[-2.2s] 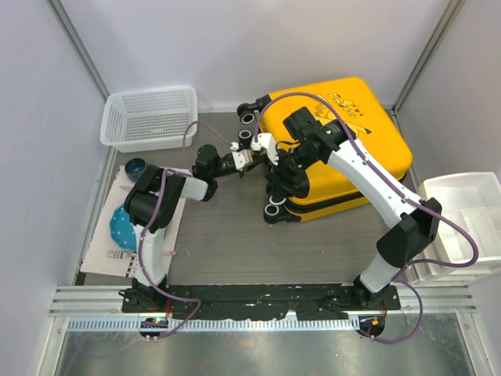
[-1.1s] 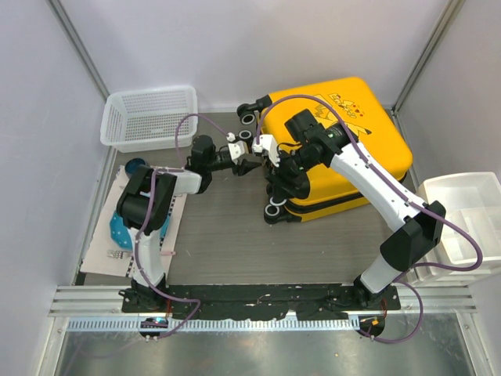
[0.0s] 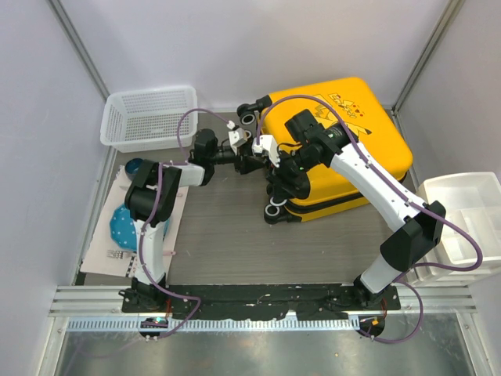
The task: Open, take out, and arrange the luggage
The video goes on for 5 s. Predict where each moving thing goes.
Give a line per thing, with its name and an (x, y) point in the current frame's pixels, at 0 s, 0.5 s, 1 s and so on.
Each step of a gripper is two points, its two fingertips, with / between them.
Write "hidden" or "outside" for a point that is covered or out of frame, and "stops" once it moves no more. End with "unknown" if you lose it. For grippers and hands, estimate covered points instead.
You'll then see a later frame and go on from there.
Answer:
robot's left gripper: (263, 154)/(266, 165) (268, 156)/(269, 163) (271, 162)/(271, 162) (271, 163)/(271, 163) (274, 175)/(274, 175) (277, 178)/(277, 178) (254, 133)/(254, 133) (237, 141)/(251, 154) (226, 100)/(238, 121) (241, 112)/(249, 132) (256, 115)/(260, 125)
robot's right gripper: (276, 198)/(279, 183) (276, 198)/(279, 183) (277, 198)/(280, 184) (277, 199)/(280, 184) (280, 203)/(283, 188) (282, 205)/(285, 190) (283, 203)/(285, 188) (284, 203)/(287, 188) (323, 173)/(337, 166) (364, 186)/(364, 186) (376, 214)/(377, 214)

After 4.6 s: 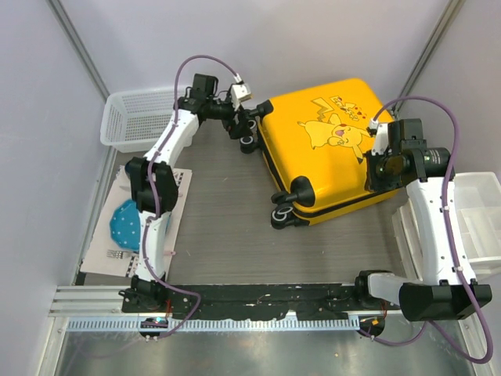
yellow Pikachu suitcase: (334, 150) (334, 150) (302, 146) (307, 141) (307, 141) (307, 141) (310, 139) (313, 136) stops
robot's left gripper: (246, 114)/(254, 134) (255, 116)/(260, 126) (230, 138)/(238, 148) (234, 150)/(246, 157) (219, 146)/(242, 158) (229, 148)/(250, 161) (246, 162)/(260, 171) (253, 163)/(272, 177) (231, 184)/(251, 195) (234, 176)/(251, 189) (248, 168)/(258, 177)
robot's right gripper: (368, 188)/(368, 188) (375, 210)/(375, 210) (376, 161)/(376, 161) (375, 111)/(383, 110) (356, 143)/(377, 141) (330, 186)/(353, 187) (346, 177)/(364, 179) (353, 176)/(379, 176) (358, 181)/(371, 181) (356, 177)/(372, 177) (356, 177)/(372, 177)

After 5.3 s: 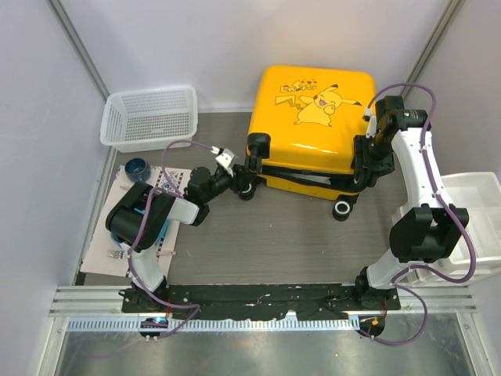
robot's left gripper: (250, 169)/(256, 174) (251, 169)/(258, 175) (255, 176)/(262, 181) (254, 176)/(259, 178) (258, 176)/(261, 177) (259, 175)/(261, 175) (258, 172)/(259, 172) (245, 165)/(245, 165) (242, 152)/(242, 152) (250, 133)/(250, 134) (225, 134)/(237, 140)

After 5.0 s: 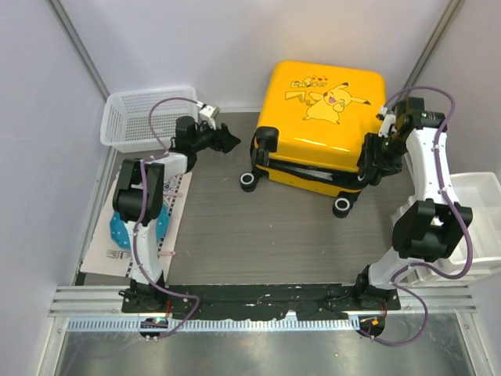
yellow Pikachu suitcase: (319, 132) (305, 133) (291, 134) (288, 134) (288, 134) (288, 134) (288, 137) (291, 146) (299, 157) (320, 144) (330, 144)
robot's left gripper: (228, 133)/(240, 139) (207, 140)/(221, 146) (205, 156)/(219, 160) (203, 152)/(218, 155) (201, 148)/(216, 151) (201, 151)/(216, 154) (200, 158)/(215, 160) (202, 168)/(215, 166) (225, 161)/(237, 159) (249, 134)/(259, 134) (257, 125)/(268, 126)
robot's right gripper: (360, 174)/(376, 177) (326, 191)/(342, 193) (281, 196)/(297, 197) (351, 157)/(366, 160) (385, 117)/(393, 121) (369, 116)/(378, 119) (366, 124)/(367, 124) (376, 171)/(378, 171) (375, 173)/(397, 176) (374, 185)/(391, 184) (359, 205)/(366, 203)

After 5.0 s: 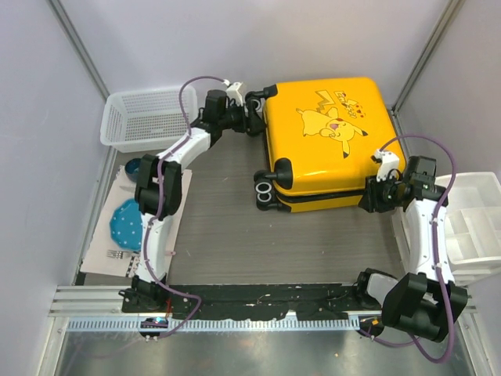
yellow Pikachu suitcase: (330, 144) (330, 144) (334, 144) (344, 144) (362, 145) (369, 145) (369, 145) (370, 144) (370, 142) (373, 139) (379, 136)
robot's left gripper: (257, 125)/(268, 125) (235, 146)/(244, 147) (262, 145)/(270, 148) (274, 136)/(282, 139) (294, 141)/(304, 145) (265, 128)/(276, 138) (278, 167)/(283, 184) (290, 164)/(296, 184) (302, 167)/(305, 177) (306, 168)/(311, 177) (317, 125)/(323, 132)
robot's right gripper: (360, 204)/(367, 203) (355, 218)/(356, 218) (347, 215)/(348, 215) (362, 204)/(362, 203) (398, 202)/(399, 202) (398, 193)/(399, 193) (378, 200)/(379, 199) (372, 204)/(374, 204) (370, 200)/(379, 198) (368, 184)/(381, 180) (362, 191)/(374, 187)

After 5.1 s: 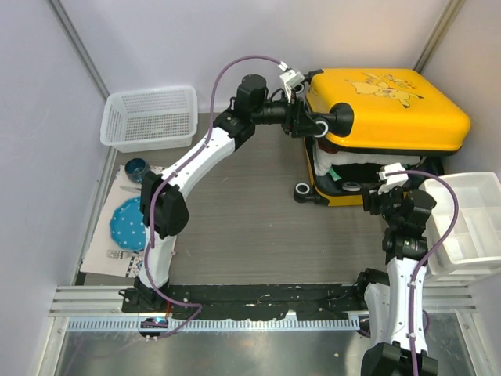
yellow Pikachu suitcase: (380, 136) (378, 133) (374, 120) (369, 103) stops
robot's left gripper: (316, 122)/(322, 129) (313, 117)/(320, 123) (253, 103)/(270, 111) (250, 140)/(266, 153) (250, 151)/(265, 167) (252, 138)/(267, 154) (324, 183)/(321, 206) (344, 197)/(340, 219) (344, 178)/(345, 203) (342, 200)/(342, 201) (336, 205)/(335, 206)
robot's right gripper: (362, 189)/(374, 185) (371, 149)/(389, 146) (369, 85)/(390, 81) (373, 18)/(398, 16) (369, 28)/(394, 26) (382, 19)/(409, 20) (378, 30)/(406, 30) stops

